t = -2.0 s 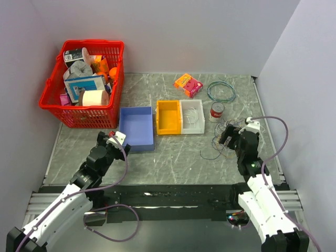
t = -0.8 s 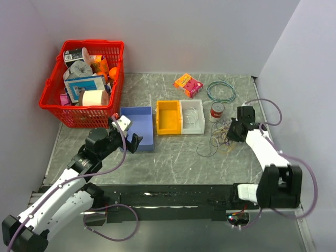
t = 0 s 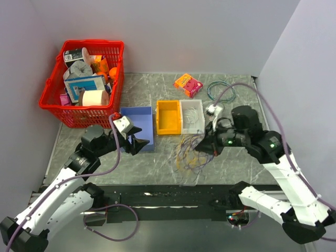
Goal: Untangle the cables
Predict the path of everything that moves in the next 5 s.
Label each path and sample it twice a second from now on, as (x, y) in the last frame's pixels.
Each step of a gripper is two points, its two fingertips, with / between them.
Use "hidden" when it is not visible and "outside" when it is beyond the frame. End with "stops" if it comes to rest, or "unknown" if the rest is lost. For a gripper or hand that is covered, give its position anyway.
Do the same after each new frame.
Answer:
tangle of yellow, white and purple cables: (190, 155) (183, 158) (176, 163) stops
thin dark purple cable: (191, 152) (183, 154) (176, 158) (176, 158) (176, 155) (180, 145) (173, 118) (149, 90) (143, 87) (141, 82) (141, 81)
thin dark purple cable: (196, 154) (188, 157) (184, 160) (186, 163) (185, 162) (186, 158) (188, 156) (185, 156) (188, 157) stops
thin dark purple cable: (190, 155) (182, 158) (175, 162) stops
thin dark purple cable: (191, 156) (183, 159) (177, 162) stops
robot's left gripper: (142, 130)/(149, 141) (157, 138)/(161, 149) (167, 142)/(168, 154) (171, 149)/(171, 151) (171, 148)/(171, 148) (168, 126)/(168, 126) (153, 90)/(153, 90) (128, 58)/(128, 58) (123, 50)/(123, 50) (132, 64)/(132, 64) (127, 55)/(127, 55)
robot's right gripper: (195, 147)/(195, 147) (184, 156)/(184, 156) (180, 154)/(180, 154) (179, 154)/(179, 154) (179, 152)/(179, 152) (187, 150)/(191, 146) (196, 144)/(206, 142) (196, 144)/(210, 140) (176, 128)/(186, 111) (174, 129)/(184, 115) (176, 132)/(187, 119)

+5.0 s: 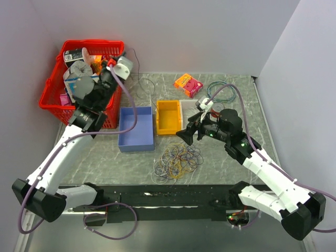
thin dark purple cable: (141, 81) (131, 72) (142, 103) (142, 117) (145, 123) (143, 124) (142, 124) (141, 124) (137, 125) stops
robot's left gripper: (126, 53)/(126, 53) (119, 50)/(119, 50) (132, 81)/(132, 81) (128, 105)/(128, 105) (126, 113)/(137, 126) (152, 114)/(158, 125) (155, 117)/(157, 120) (153, 117)/(155, 119) (142, 117)/(145, 120) (145, 113)/(151, 123) (157, 120)/(161, 135)
robot's right gripper: (176, 132)/(187, 119) (177, 133)/(188, 120) (180, 136)/(191, 123) (181, 137)/(192, 124) (181, 137)/(192, 124) (181, 142)/(192, 130) (183, 144)/(195, 132) (186, 143)/(198, 132) (193, 148)/(205, 143) (195, 156)/(202, 156) (190, 148)/(190, 148)

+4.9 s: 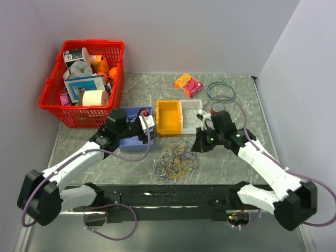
thin dark purple cable: (185, 156) (183, 153) (179, 147) (177, 145) (174, 137) (170, 122) (161, 93) (155, 87) (141, 105) (140, 117) (141, 127)
thin dark purple cable: (175, 163) (175, 167) (174, 163) (173, 162) (170, 159) stops
thin dark purple cable: (176, 162) (174, 168) (173, 166) (172, 164) (170, 161) stops
robot's left gripper: (155, 120)/(160, 134) (166, 110)/(169, 130) (179, 124)/(179, 139) (180, 124)/(180, 124) (178, 108)/(178, 108) (171, 82)/(171, 82) (148, 47)/(148, 47) (136, 45)/(136, 45) (133, 80)/(133, 80) (135, 108)/(135, 109) (133, 113)/(140, 130)
robot's right gripper: (192, 150)/(192, 150) (187, 131)/(187, 131) (180, 125)/(180, 125) (180, 125)/(183, 117) (176, 141)/(185, 131) (170, 136)/(175, 132) (170, 142)/(178, 141) (175, 144)/(185, 142) (178, 144)/(188, 141) (179, 144)/(190, 141) (181, 145)/(191, 141)

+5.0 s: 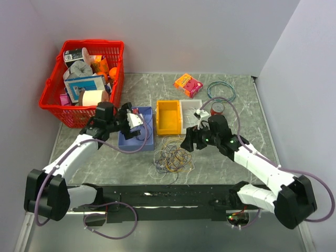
tangle of yellow, white and purple cables: (171, 160) (171, 160) (171, 160) (171, 160) (171, 159) (173, 157) (175, 151) (173, 152) (173, 152) (172, 153) (169, 156)
thin dark purple cable: (171, 159) (171, 159) (171, 159) (171, 158) (172, 155) (175, 138) (166, 101) (162, 96) (169, 99) (166, 91) (154, 73)
thin dark purple cable: (170, 160) (170, 160) (170, 160) (170, 160) (170, 160) (172, 155) (171, 141) (168, 140) (170, 141) (170, 142) (171, 149)
robot's left gripper: (135, 112)/(140, 130) (168, 136)/(166, 144) (180, 141)/(177, 147) (177, 147)/(177, 147) (178, 140)/(178, 140) (185, 106)/(185, 106) (159, 51)/(159, 51) (150, 46)/(150, 46) (170, 55)/(170, 55) (161, 42)/(161, 42) (141, 22)/(141, 22)
robot's right gripper: (181, 146)/(191, 141) (183, 147)/(192, 144) (184, 151)/(193, 149) (184, 151)/(193, 148) (181, 149)/(188, 148) (176, 149)/(181, 149) (182, 152)/(188, 153) (186, 140)/(198, 132) (168, 123)/(179, 110) (163, 125)/(167, 123) (171, 137)/(173, 137)

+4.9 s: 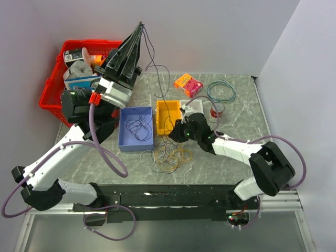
thin dark purple cable: (158, 77) (132, 47) (104, 33) (127, 57) (129, 80) (134, 105) (136, 121) (138, 128) stops
thin dark purple cable: (170, 149) (175, 151) (184, 154) (184, 154) (184, 154) (184, 154) (184, 154) (184, 154) (184, 154) (184, 154) (183, 145)
robot's left gripper: (142, 23)/(142, 23) outside outside (119, 26)/(119, 26) (112, 32)/(112, 32) (120, 70)/(120, 70) (130, 107)/(130, 107) (127, 107)/(137, 123) (183, 132)/(183, 147) (196, 141)/(196, 151) (196, 141)/(196, 141)
robot's right gripper: (169, 135)/(171, 135) (191, 150)/(194, 150) (196, 147)/(198, 147) (197, 143)/(198, 143) (197, 144)/(198, 144) (196, 145)/(198, 144) (197, 146)/(199, 146) (196, 147)/(202, 146) (203, 145)/(211, 145) (207, 144)/(215, 144) (208, 144)/(216, 144)

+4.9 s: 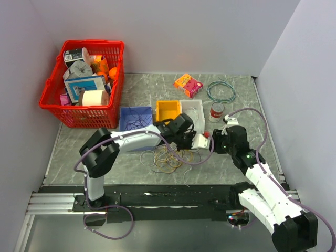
thin dark purple cable: (183, 153) (184, 109) (154, 65) (116, 22) (130, 54) (132, 77) (131, 102) (135, 121) (139, 127) stops
robot's left gripper: (192, 148)/(192, 148) (190, 82)/(190, 82) (137, 6)/(137, 6) outside (116, 25)/(116, 25) (120, 50)/(120, 50) (113, 66)/(114, 66) (123, 108)/(132, 117) (156, 135)/(155, 148) (162, 143)/(162, 152) (161, 148)/(161, 152)
robot's right gripper: (208, 144)/(216, 143) (204, 143)/(211, 143) (187, 138)/(197, 133) (167, 133)/(176, 123) (171, 137)/(181, 128) (175, 140)/(186, 131) (176, 141)/(186, 133) (177, 144)/(189, 136) (178, 148)/(189, 141) (180, 152)/(191, 145) (181, 151)/(192, 144)

